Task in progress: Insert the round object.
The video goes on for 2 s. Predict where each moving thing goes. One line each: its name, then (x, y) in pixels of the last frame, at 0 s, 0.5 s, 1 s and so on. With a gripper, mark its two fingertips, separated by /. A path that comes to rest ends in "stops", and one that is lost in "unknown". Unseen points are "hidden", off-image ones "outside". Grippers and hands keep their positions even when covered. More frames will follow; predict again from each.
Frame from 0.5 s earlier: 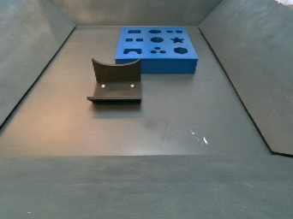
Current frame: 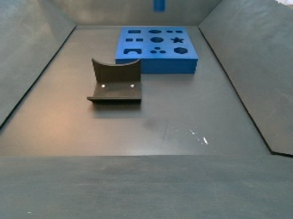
blue round peg: (159, 2) (163, 10) (158, 18) (153, 23) (153, 28)
robot gripper: outside outside (151, 4)/(167, 3) (145, 14)/(162, 13) (145, 20)/(161, 19)

